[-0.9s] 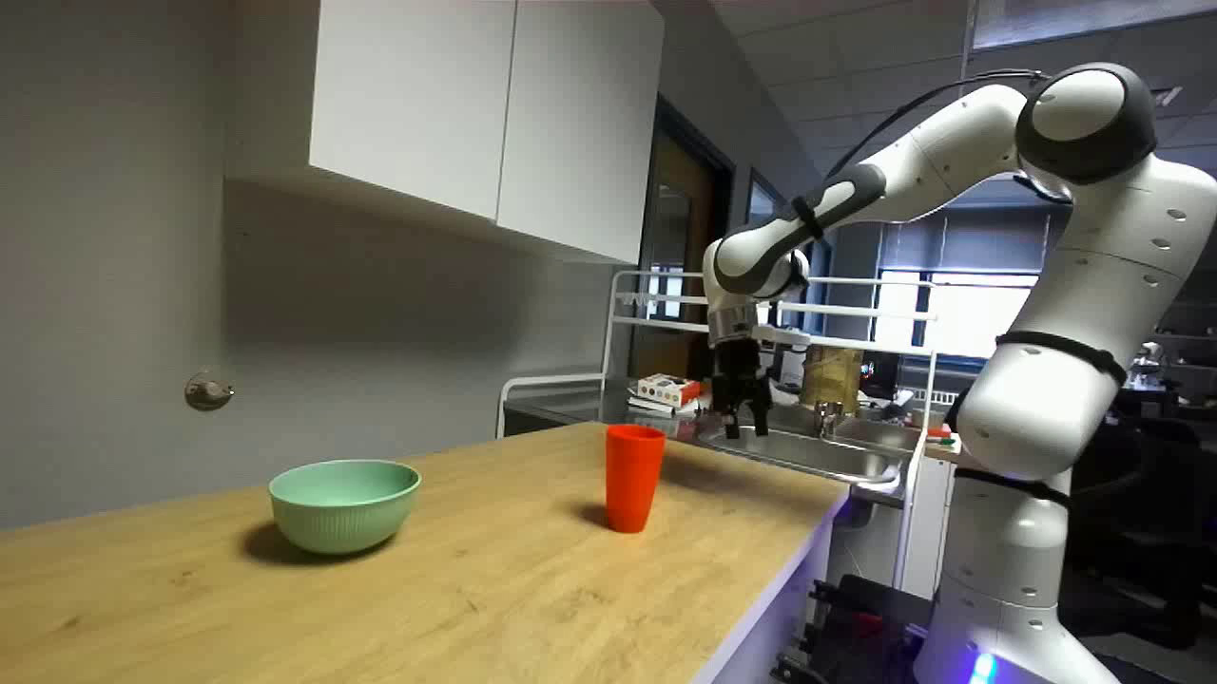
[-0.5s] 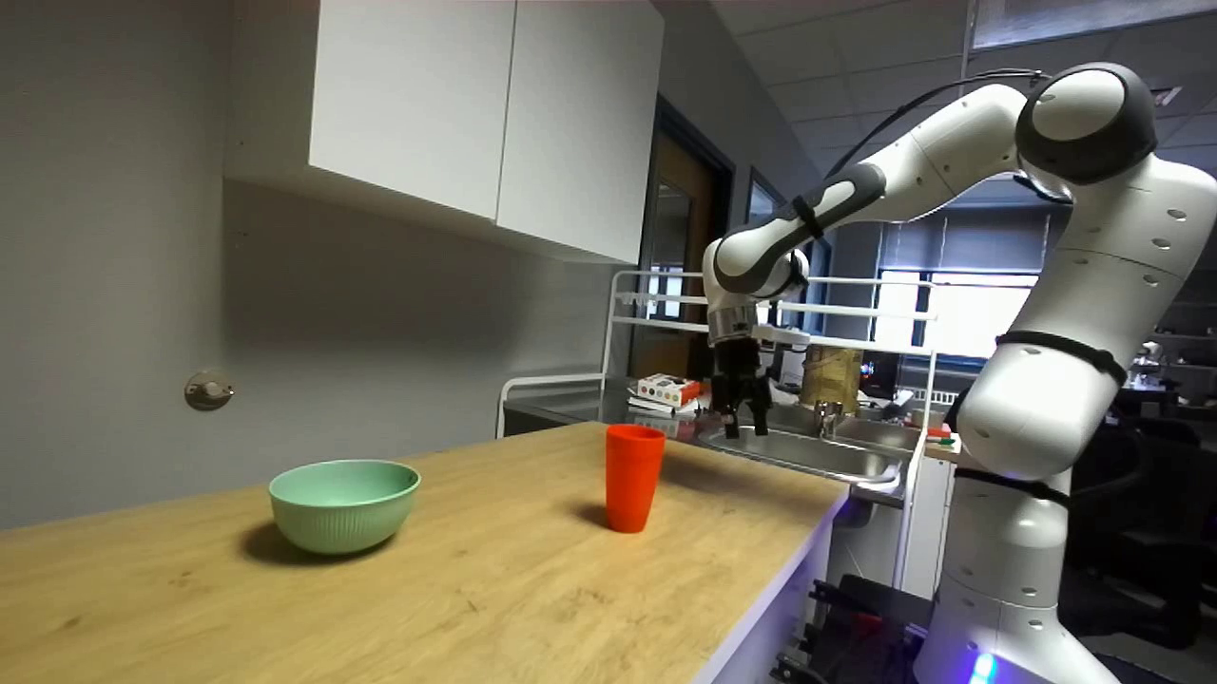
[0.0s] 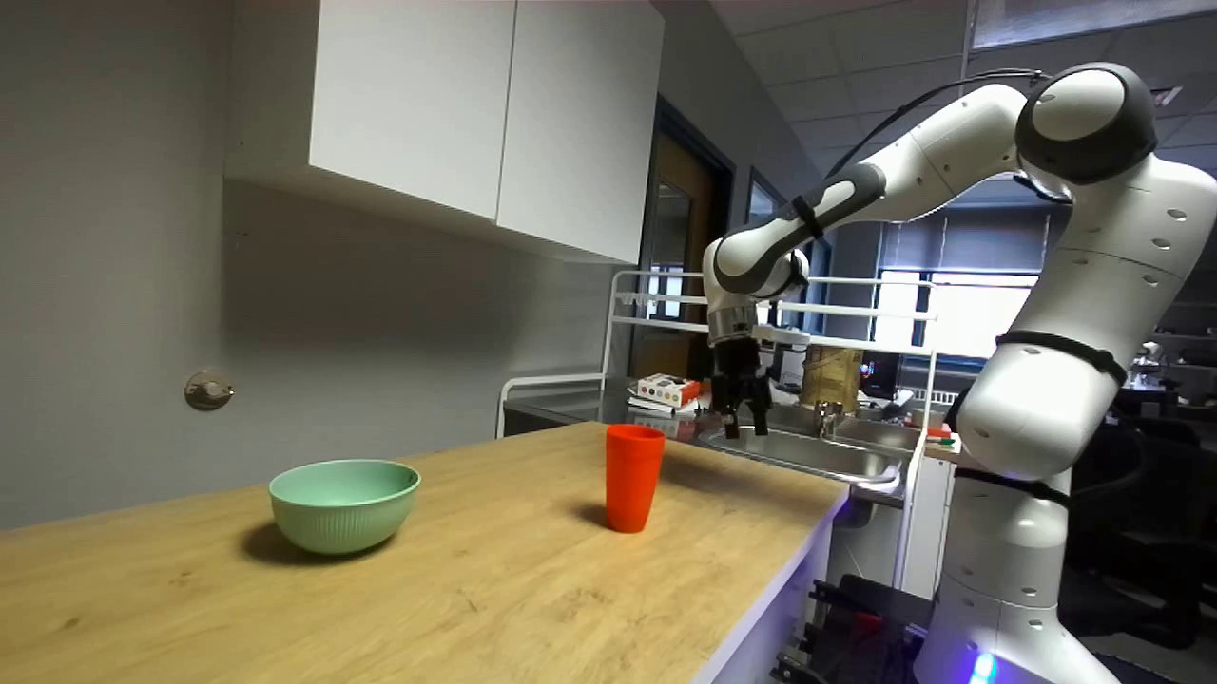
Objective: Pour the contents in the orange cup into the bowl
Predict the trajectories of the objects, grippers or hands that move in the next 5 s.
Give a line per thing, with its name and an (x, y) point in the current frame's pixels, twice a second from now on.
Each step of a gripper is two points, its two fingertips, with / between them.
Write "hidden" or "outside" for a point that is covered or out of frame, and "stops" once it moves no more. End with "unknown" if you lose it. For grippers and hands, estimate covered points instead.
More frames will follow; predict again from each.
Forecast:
orange cup: (633, 477) (633, 477) (633, 477) (633, 477) (633, 477) (633, 477) (633, 477) (633, 477) (635, 475) (624, 463) (610, 448)
gripper: (759, 434)/(733, 438) (760, 436)/(734, 440) (749, 437)/(720, 440) (723, 429)/(690, 434) (701, 407)/(665, 412) (689, 398)/(653, 406) (682, 407)/(646, 416) (675, 424)/(640, 438) (666, 442)/(644, 454) (649, 446)/(645, 448) (631, 425)/(628, 426)

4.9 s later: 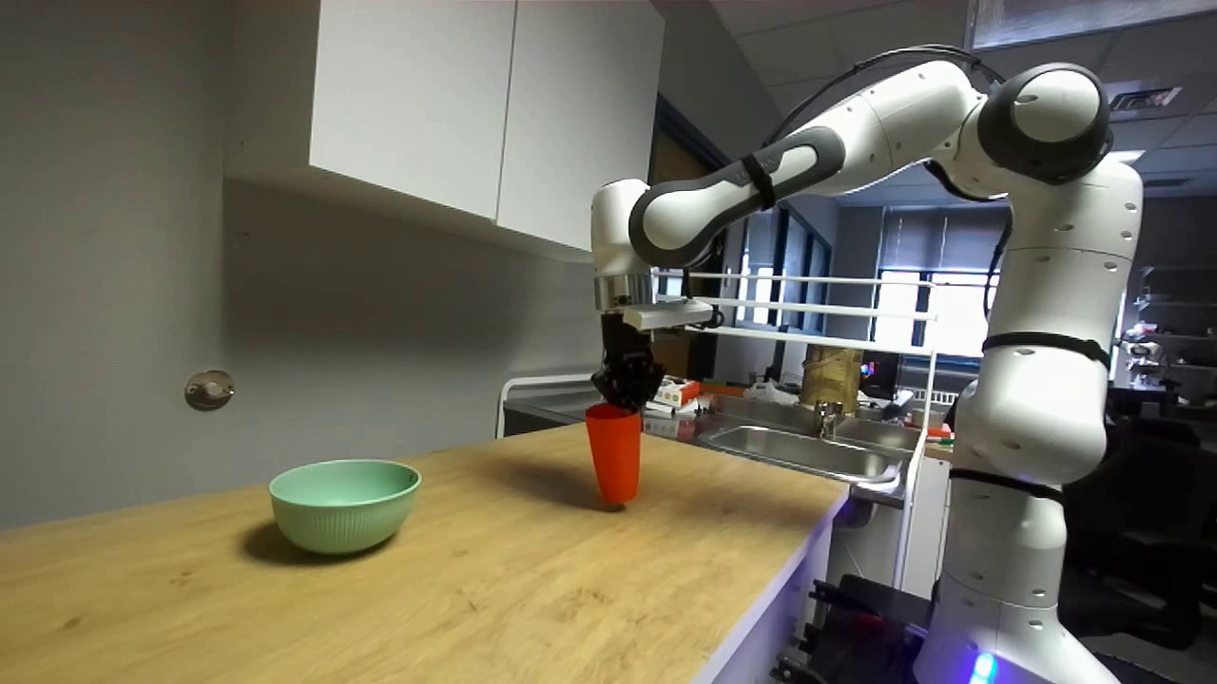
orange cup: (614, 452) (579, 419) (540, 403) (500, 393) (441, 450) (424, 428) (415, 401) (404, 417) hidden (384, 378) (385, 372)
green bowl: (344, 505) (344, 505) (344, 505) (344, 505) (344, 505) (322, 507) stops
gripper: (634, 429)/(632, 430) (602, 396)/(600, 396) (564, 382)/(562, 383) (527, 365)/(524, 366) (472, 419)/(469, 421) (450, 413)/(447, 415) (445, 369)/(443, 371) (431, 392)/(429, 394) (410, 391)/(407, 393) (406, 366)/(403, 369) (405, 344)/(403, 346)

